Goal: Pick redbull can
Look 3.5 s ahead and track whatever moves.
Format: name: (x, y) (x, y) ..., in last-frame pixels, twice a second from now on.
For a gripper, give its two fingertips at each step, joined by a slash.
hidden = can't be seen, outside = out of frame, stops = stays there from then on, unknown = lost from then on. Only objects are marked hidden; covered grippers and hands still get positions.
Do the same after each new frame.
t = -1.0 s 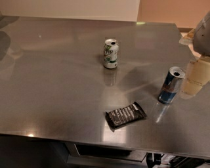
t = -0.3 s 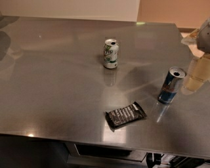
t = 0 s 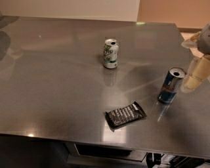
blue and silver Red Bull can: (171, 86) (171, 86) (171, 85) (170, 85) (170, 81) (170, 68) (170, 56) (169, 49)
robot gripper: (182, 45)/(183, 90) (178, 52)/(179, 93) (173, 59)/(175, 90) (169, 67)/(169, 84) (167, 66)/(168, 78) (167, 51)/(168, 64) (167, 39)/(168, 51) (166, 31)/(167, 44)

